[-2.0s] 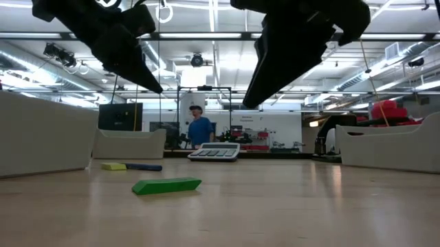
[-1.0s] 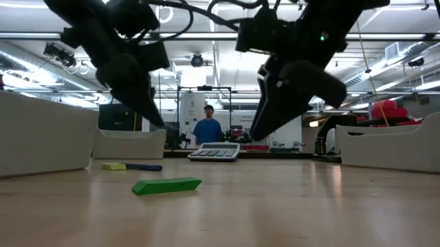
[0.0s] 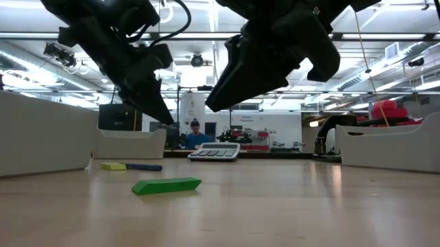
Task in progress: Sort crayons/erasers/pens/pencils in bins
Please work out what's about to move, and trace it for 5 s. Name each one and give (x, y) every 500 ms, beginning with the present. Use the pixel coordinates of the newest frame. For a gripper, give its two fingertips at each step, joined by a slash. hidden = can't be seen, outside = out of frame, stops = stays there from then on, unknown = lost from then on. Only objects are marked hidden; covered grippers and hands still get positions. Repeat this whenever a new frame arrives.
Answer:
dark blue pen: (143, 167) (143, 167) (143, 167) (143, 167) (143, 167) (144, 167) (146, 167) (148, 167) (149, 167) (150, 167) (159, 160)
robot's left gripper: (171, 123)/(172, 123) (166, 133)/(168, 133) (171, 137)/(168, 139) (150, 135)/(142, 137) (141, 145)/(131, 147) (143, 159)/(131, 163) (144, 165)/(133, 169) (149, 166)/(140, 171) (153, 170)/(145, 175) (158, 173)/(152, 176) (157, 174)/(156, 175)
robot's right gripper: (215, 109)/(212, 106) (222, 129)/(219, 126) (221, 121)/(218, 118) (251, 141)/(245, 139) (263, 149)/(256, 147) (277, 137)/(269, 136) (273, 84)/(265, 87) (276, 15)/(269, 23) (303, 51)/(294, 55) (326, 56)/(316, 61) (421, 43)/(396, 52)

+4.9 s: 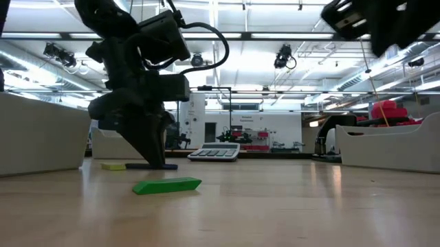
dark blue pen: (151, 167) (191, 135) (222, 110) hidden hidden hidden hidden hidden hidden hidden hidden
robot's left gripper: (158, 174)/(155, 175) (179, 158)/(177, 158) (251, 88)/(250, 87) outside outside outside outside outside outside outside outside
robot's right gripper: (397, 50)/(376, 58) outside/(429, 36) outside outside outside outside outside outside outside outside outside

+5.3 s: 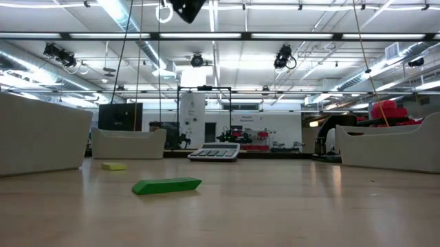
green eraser: (166, 185) (166, 185) (166, 185) (166, 185) (166, 185) (166, 185) (165, 186) (163, 186) (235, 120) (317, 84) (357, 107)
robot's left gripper: outside (179, 10)/(174, 7) outside (187, 3)/(187, 3) (182, 16)/(182, 15) (179, 21)/(178, 21) (178, 23)/(178, 23) (182, 26)/(181, 26) stops
robot's right gripper: outside outside outside (305, 75)/(282, 85) (211, 148)/(203, 146) (186, 174)/(181, 170) (182, 195)/(178, 186) (181, 199)/(177, 191) (239, 150)/(235, 147) (326, 71)/(324, 71) (367, 115)/(368, 114)

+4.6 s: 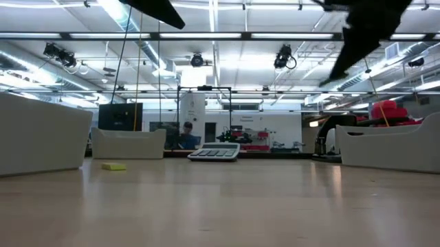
green eraser: (333, 80) (363, 114) hidden hidden hidden hidden hidden hidden hidden hidden hidden
yellow eraser: (113, 166) (113, 166) (113, 166) (113, 166) (115, 165) (121, 163) (139, 157) (222, 121) (263, 71) (274, 21) (275, 10)
robot's left gripper: (184, 27)/(184, 27) (184, 28)/(183, 28) (189, 32)/(189, 32) (142, 95)/(141, 94) (118, 156)/(108, 156) (129, 165)/(111, 169) (136, 164)/(124, 167) (181, 149)/(180, 150) (282, 53)/(282, 52) (278, 19)/(277, 17) (278, 5)/(278, 3)
robot's right gripper: (333, 77)/(333, 76) (369, 116)/(370, 115) (379, 120)/(381, 116) (381, 113)/(382, 111) (368, 65)/(365, 69) (362, 46)/(358, 51) (362, 46)/(358, 52) (357, 38)/(352, 45) (360, 39)/(354, 42) (319, 16)/(315, 25) (291, 14)/(288, 26)

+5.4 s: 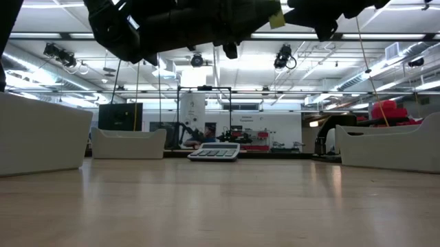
yellow eraser: (275, 11) (285, 6) (289, 4) (290, 5) (290, 8) (290, 12) (290, 15) (291, 17) (305, 33) (337, 69) (370, 105)
robot's left gripper: (278, 8)/(278, 5) outside outside outside (293, 2)/outside (294, 8)/(295, 7) (295, 5)/(295, 3) (295, 7)/(295, 5) (292, 31)/(294, 24) (257, 98)/(260, 98) (252, 102)/(253, 103)
robot's right gripper: (288, 7)/(282, 21) (285, 14)/(280, 27) (286, 16)/(281, 28) (284, 12)/(280, 24) (286, 9)/(281, 21) (285, 19)/(281, 28) (286, 27)/(284, 31) (286, 29)/(285, 30) (297, 60)/(297, 60) (343, 105)/(344, 104) (379, 117)/(380, 116)

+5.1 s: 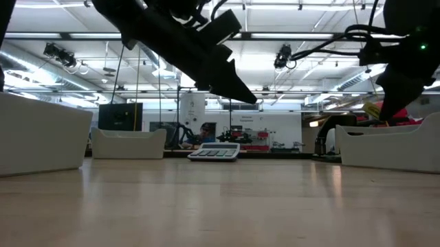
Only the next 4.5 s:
robot's left gripper: (254, 100)/(255, 101) (240, 81)/(241, 80) (213, 90)/(215, 91) (216, 88)/(217, 89) (215, 84)/(216, 83) (197, 90)/(197, 90) (161, 71)/(161, 71) (138, 75)/(138, 74) (123, 64)/(123, 64) (113, 55)/(113, 54)
robot's right gripper: (384, 119)/(384, 118) (391, 124)/(393, 121) (349, 90)/(352, 85) (329, 79)/(331, 76) (333, 65)/(333, 65) (334, 66)/(334, 66) (336, 49)/(336, 49) (338, 64)/(338, 64) (339, 69)/(339, 69) (340, 72)/(340, 72)

